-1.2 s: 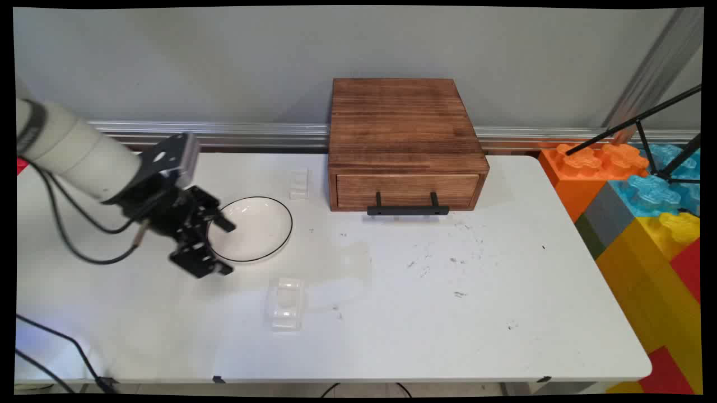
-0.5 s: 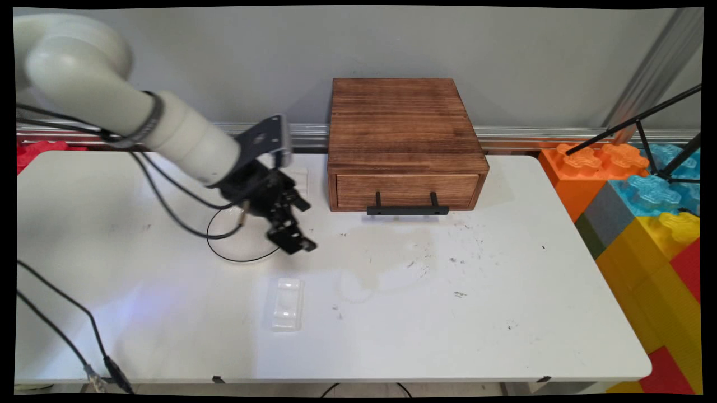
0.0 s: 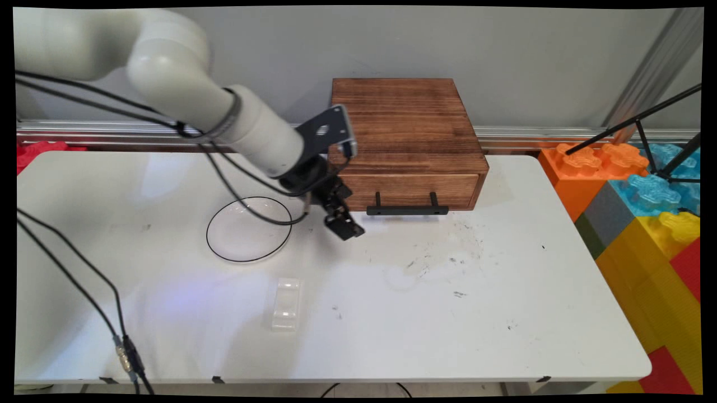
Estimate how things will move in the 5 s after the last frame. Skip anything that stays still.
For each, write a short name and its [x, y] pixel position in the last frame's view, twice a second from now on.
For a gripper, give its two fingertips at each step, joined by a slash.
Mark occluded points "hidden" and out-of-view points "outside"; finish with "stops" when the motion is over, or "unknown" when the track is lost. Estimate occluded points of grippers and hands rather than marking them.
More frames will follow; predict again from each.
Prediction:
wooden drawer with black handle: [401, 152] [401, 152] [401, 152] [401, 152] [401, 152] [401, 153] [401, 153] [403, 165] [405, 180] [407, 195] [409, 206]
black robot gripper: [351, 198]/[361, 232] [376, 194]/[387, 224] [389, 199]/[398, 230] [399, 207]/[407, 240] [404, 210]/[412, 244] [406, 213]/[413, 249] [408, 216]/[414, 253] [412, 231]/[420, 272] [417, 250]/[427, 296] [421, 270]/[433, 319] [423, 285]/[436, 337]

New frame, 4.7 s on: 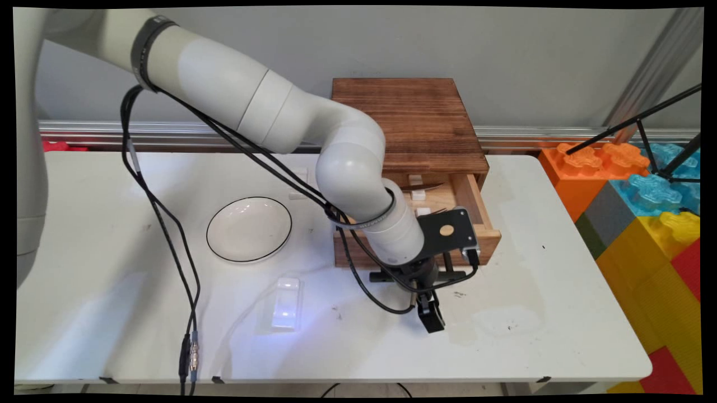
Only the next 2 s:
wooden drawer with black handle: [408, 199] [409, 210] [411, 221] [412, 229] [413, 238]
table knife: [404, 188] [407, 198] [408, 208] [409, 216] [410, 224]
metal fork: hidden hidden [413, 243] [415, 252] [417, 262]
black robot gripper: [422, 276]/[435, 326] [424, 290]/[437, 343] [425, 306]/[437, 362] [429, 318]/[442, 377] [432, 331]/[447, 392]

